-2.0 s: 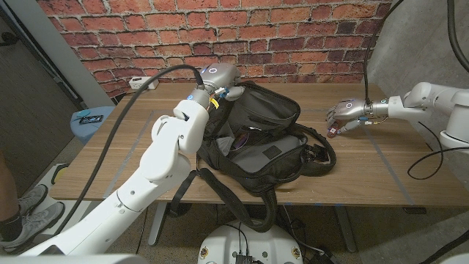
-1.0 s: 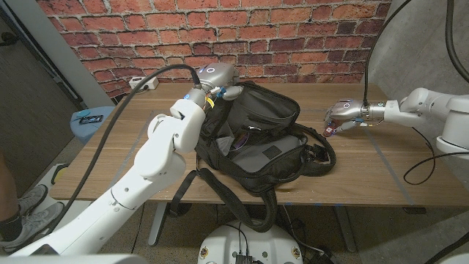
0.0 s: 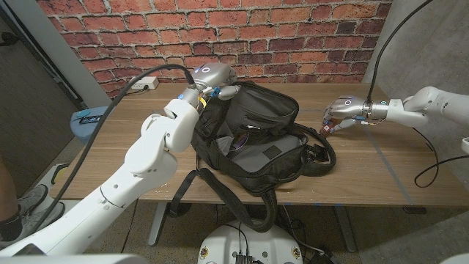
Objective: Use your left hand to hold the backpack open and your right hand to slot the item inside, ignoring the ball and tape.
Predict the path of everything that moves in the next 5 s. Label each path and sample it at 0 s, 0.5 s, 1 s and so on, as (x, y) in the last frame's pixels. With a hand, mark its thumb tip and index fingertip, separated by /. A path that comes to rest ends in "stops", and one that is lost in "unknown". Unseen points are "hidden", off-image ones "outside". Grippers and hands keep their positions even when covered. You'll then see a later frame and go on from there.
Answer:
red pocket knife: (327, 128) (326, 124) (326, 120) (327, 115) (327, 111) (327, 110) (326, 109) (325, 110) (323, 112) (321, 113) (318, 115)
left robot hand: (240, 87)/(236, 78) (237, 87)/(232, 78) (232, 86)/(227, 78) (228, 84)/(224, 75) (226, 81)/(221, 73) (226, 79)/(220, 72) (225, 77)/(219, 71) (224, 76)/(218, 70) (225, 76)/(219, 70) stops
right robot hand: (330, 131)/(323, 125) (328, 128)/(322, 121) (328, 122)/(322, 115) (329, 118)/(324, 111) (330, 114)/(325, 106) (330, 114)/(326, 105) (330, 113)/(326, 104) (328, 115)/(326, 105) (326, 117)/(325, 107) (324, 119)/(324, 109) (320, 122)/(321, 111)

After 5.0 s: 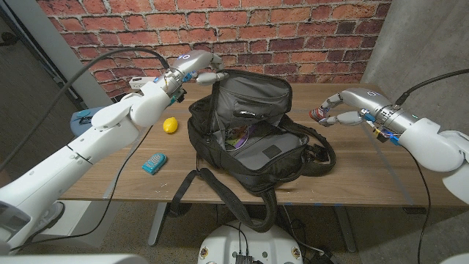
red pocket knife: (318, 115) (311, 117) (306, 118) (301, 119) (297, 121) (293, 121) (290, 121) (287, 123) (284, 127) (280, 132) (276, 136)
right robot hand: (320, 122)/(321, 111) (314, 123)/(314, 112) (307, 123)/(308, 112) (302, 123)/(304, 112) (297, 124)/(300, 112) (293, 123)/(298, 112) (289, 123)/(295, 112) (287, 123)/(293, 115) (283, 127)/(289, 119) (279, 133)/(285, 124) (275, 137)/(281, 127)

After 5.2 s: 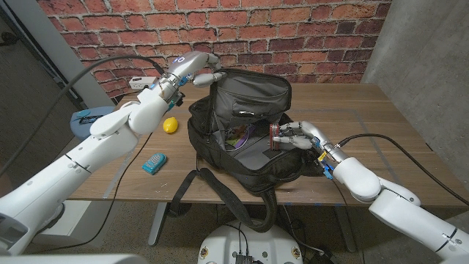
red pocket knife: (274, 137) (272, 138) (271, 137) (270, 137) (263, 138) (257, 140) stops
left robot hand: (226, 75)/(220, 69) (227, 75)/(221, 69) (227, 76)/(221, 70) (226, 76)/(220, 71) (225, 77)/(219, 71) (224, 77)/(217, 71) (224, 77)/(217, 71) (223, 76)/(216, 71) (226, 76)/(219, 70) (231, 75)/(224, 70) (236, 75)/(228, 70)
right robot hand: (273, 139)/(279, 128) (271, 140)/(277, 129) (270, 140)/(275, 128) (269, 139)/(273, 127) (269, 139)/(271, 129) (270, 140)/(268, 131) (269, 140)/(267, 131) (270, 140)/(268, 131) (273, 139)/(272, 130) (280, 135)/(279, 127) (288, 131)/(287, 124)

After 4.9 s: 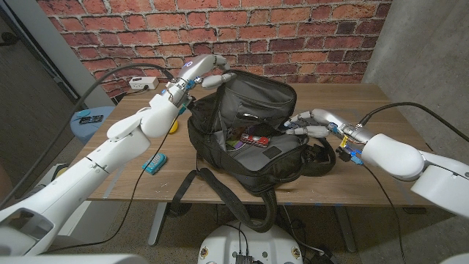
left robot hand: (235, 75)/(228, 70) (238, 76)/(231, 70) (239, 77)/(232, 71) (242, 77)/(234, 71) (245, 77)/(236, 71) (247, 76)/(238, 70) (249, 76)/(240, 70) (253, 78)/(245, 72) (259, 83)/(251, 77) (264, 88)/(256, 81) (265, 89)/(257, 83)
right robot hand: (286, 131)/(285, 124) (297, 129)/(295, 122) (306, 128)/(305, 121) (311, 124)/(310, 117) (313, 118)/(312, 112) (314, 112)/(312, 106) (314, 105)/(312, 99) (314, 100)/(312, 95) (314, 98)/(313, 93) stops

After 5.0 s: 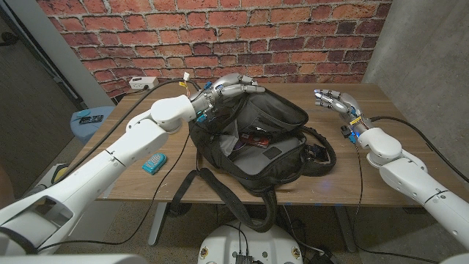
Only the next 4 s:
left robot hand: (265, 89)/(257, 83) (266, 96)/(263, 89) (267, 103)/(269, 95) (268, 107)/(273, 100) (264, 104)/(269, 95) (261, 101)/(266, 91) (258, 98)/(262, 88) (254, 97)/(258, 87) (251, 96)/(254, 86)
right robot hand: (316, 95)/(314, 91) (315, 95)/(314, 91) (314, 95)/(313, 91) (313, 95)/(313, 92) (312, 95)/(311, 91) (310, 94)/(309, 91) (308, 94)/(307, 90) (306, 94)/(306, 90) (304, 94)/(304, 90)

